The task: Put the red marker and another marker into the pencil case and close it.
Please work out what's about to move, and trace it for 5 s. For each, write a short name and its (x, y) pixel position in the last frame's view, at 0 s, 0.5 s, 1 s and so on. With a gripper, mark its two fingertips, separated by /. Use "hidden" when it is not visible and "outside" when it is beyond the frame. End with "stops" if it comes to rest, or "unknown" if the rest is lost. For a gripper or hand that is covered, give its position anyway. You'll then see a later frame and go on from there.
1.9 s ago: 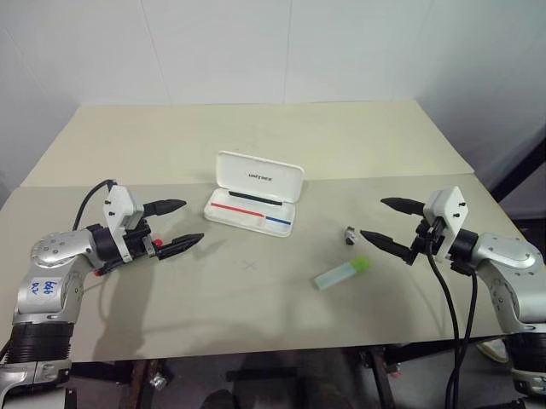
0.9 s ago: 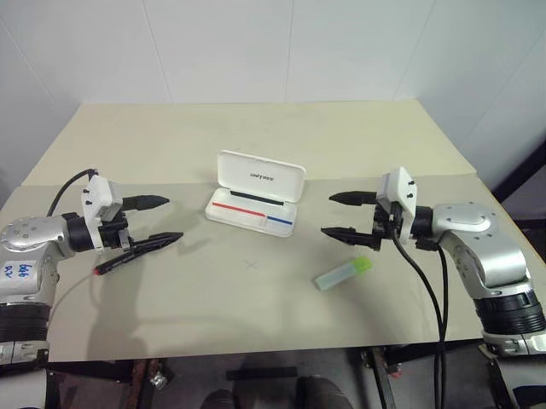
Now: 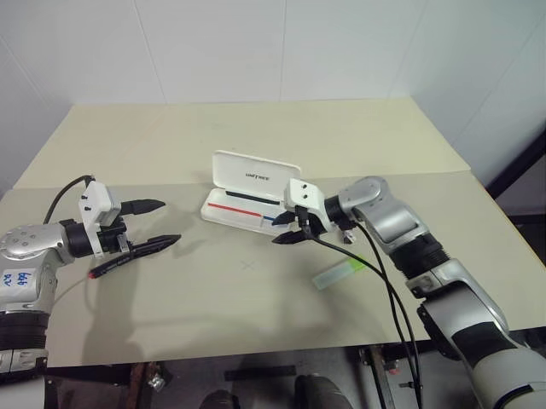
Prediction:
white pencil case: (251, 193) (241, 194) (237, 194) (238, 199) (255, 218) (266, 233) (270, 233) stops
black marker with red cap: (124, 260) (113, 265) (109, 267) (110, 267) (112, 266) (113, 265) (114, 265) (117, 264) (121, 262) (123, 262) (118, 265)
translucent highlighter with green cap: (340, 273) (332, 271) (328, 270) (329, 270) (332, 271) (333, 272) (334, 273) (336, 275) (341, 279) stops
small black and white eraser: (347, 235) (339, 233) (335, 232) (335, 232) hidden hidden hidden hidden hidden (348, 236) (343, 235)
left gripper: (165, 204)/(181, 236) (170, 208)/(186, 239) (170, 209)/(187, 240) (170, 208)/(188, 240) (174, 206)/(191, 237) (179, 210)/(194, 242) (185, 226)/(195, 262) (187, 236)/(191, 275) (186, 234)/(191, 273) (180, 237)/(187, 276) (158, 232)/(167, 270)
right gripper: (271, 224)/(271, 242) (271, 227)/(272, 244) (259, 228)/(260, 244) (267, 232)/(267, 240) (289, 251)/(289, 259) (302, 265)/(303, 273) (306, 265)/(307, 273) (307, 263)/(309, 274) (306, 253)/(312, 277) (308, 229)/(313, 266) (351, 210)/(353, 255)

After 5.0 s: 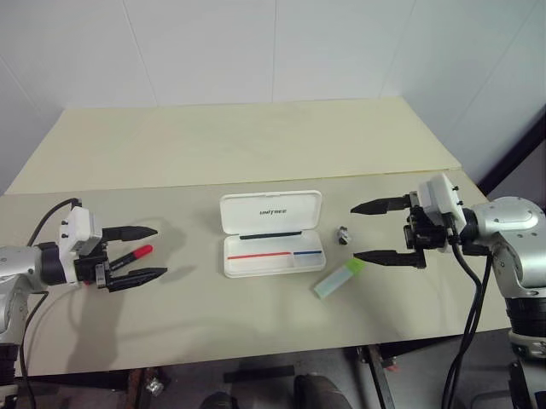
black marker with red cap: (118, 265) (121, 262) (121, 262) (123, 261) (125, 259) (170, 246) (218, 234) (257, 236) (276, 237) stops
left gripper: (158, 232)/(167, 270) (97, 222)/(112, 256) (113, 236)/(125, 266) (118, 245)/(126, 265) (122, 255)/(127, 264) (167, 242)/(171, 253) (216, 230)/(218, 241) (254, 232)/(257, 242) (274, 232)/(278, 245) (277, 230)/(280, 253) (270, 222)/(270, 260)
right gripper: (351, 210)/(353, 255) (346, 209)/(345, 251) (340, 212)/(335, 253) (340, 211)/(334, 253) (340, 210)/(334, 252) (345, 213)/(338, 252) (348, 216)/(341, 256) (357, 215)/(349, 253) (359, 210)/(349, 250) (358, 209)/(346, 248) (358, 212)/(350, 251)

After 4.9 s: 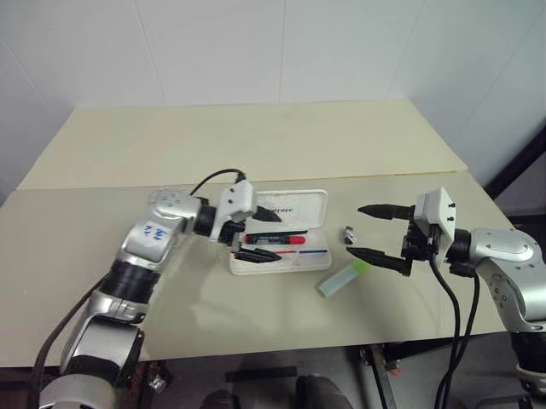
white pencil case: (279, 232) (279, 232) (279, 232) (275, 232) (271, 232) (270, 231) stops
translucent highlighter with green cap: (344, 277) (344, 276) (345, 276) (342, 275) (339, 271) (338, 264) (337, 256) (318, 250) (282, 250) (259, 253) (257, 255)
small black and white eraser: (349, 235) (349, 235) (349, 235) (345, 233) (342, 231) (340, 230) (339, 230) (338, 229) hidden hidden hidden
left gripper: (282, 221)/(282, 258) (222, 226)/(220, 267) (194, 235)/(190, 278) (191, 240)/(190, 283) (193, 240)/(192, 283) (195, 239)/(194, 282) (198, 238)/(196, 281) (199, 238)/(197, 280) (202, 241)/(199, 282) stops
right gripper: (357, 210)/(346, 249) (358, 220)/(364, 262) (344, 245)/(364, 284) (337, 256)/(362, 290) (336, 254)/(359, 283) (339, 248)/(355, 272) (341, 243)/(351, 262) (324, 239)/(330, 256) (291, 241)/(295, 258) (269, 245)/(271, 262) (266, 246)/(268, 263)

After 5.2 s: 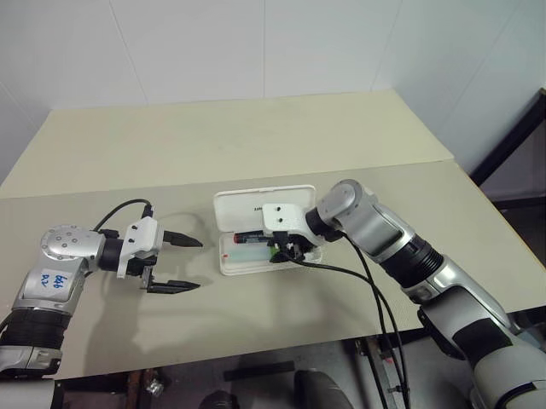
small black and white eraser: hidden hidden hidden hidden (345, 231) (345, 231) (345, 231) (345, 231) hidden hidden (350, 191)
left gripper: (203, 245)/(200, 285) (204, 246)/(201, 287) (214, 244)/(211, 284) (224, 241)/(220, 281) (232, 239)/(228, 279) (232, 239)/(228, 279) (232, 240)/(229, 280) (232, 242)/(229, 282) (229, 240)/(226, 281) (225, 235)/(223, 276) (216, 211)/(214, 251)
right gripper: (267, 245)/(270, 262) (263, 238)/(269, 273) (290, 231)/(296, 256) (318, 224)/(322, 238) (334, 221)/(340, 225) (330, 225)/(337, 229) (327, 226)/(337, 232) (334, 226)/(347, 232) (343, 230)/(352, 233) (369, 226)/(377, 231) (352, 189)/(346, 199)

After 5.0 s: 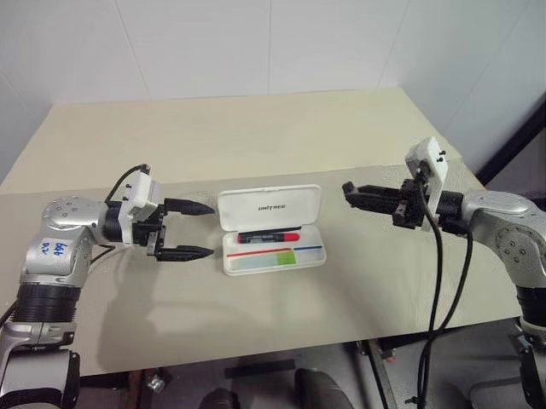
white pencil case: (271, 230) (275, 229) (277, 229) (275, 228) (275, 228) (278, 228) (275, 228) (276, 228) (279, 228) (282, 228) (282, 240)
small black and white eraser: (350, 191) (320, 231) (313, 247) (308, 252) (310, 257) (312, 257) (309, 255) (311, 255) (312, 255) stops
left gripper: (216, 211)/(214, 251) (208, 232)/(205, 274) (208, 244)/(205, 287) (211, 246)/(208, 289) (209, 245)/(208, 288) (210, 235)/(210, 277) (189, 228)/(193, 268) (190, 239)/(191, 251) (196, 206)/(197, 209) (229, 193)/(229, 196) (246, 207)/(247, 210)
right gripper: (352, 189)/(346, 199) (322, 226)/(320, 237) (314, 241)/(315, 253) (310, 246)/(310, 257) (305, 238)/(310, 261) (313, 218)/(317, 256) (345, 219)/(347, 263) (352, 207)/(351, 251) (346, 205)/(344, 248) (341, 200)/(336, 243) (339, 199)/(331, 242)

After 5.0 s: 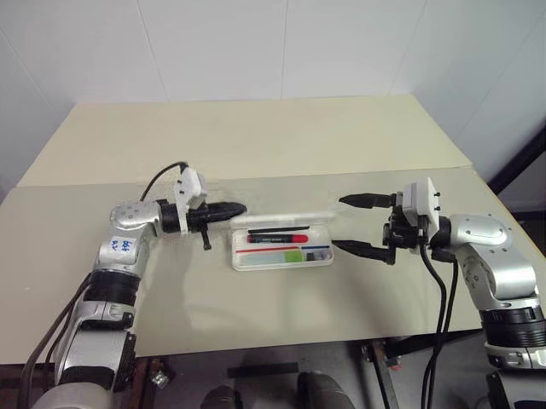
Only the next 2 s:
left gripper: (246, 207)/(247, 210) (263, 250)/(263, 252) (266, 256)/(266, 259) (223, 220)/(224, 228) (196, 208)/(206, 239)
right gripper: (339, 199)/(331, 242) (335, 200)/(326, 241) (334, 203)/(322, 243) (341, 203)/(331, 241) (352, 204)/(343, 242)

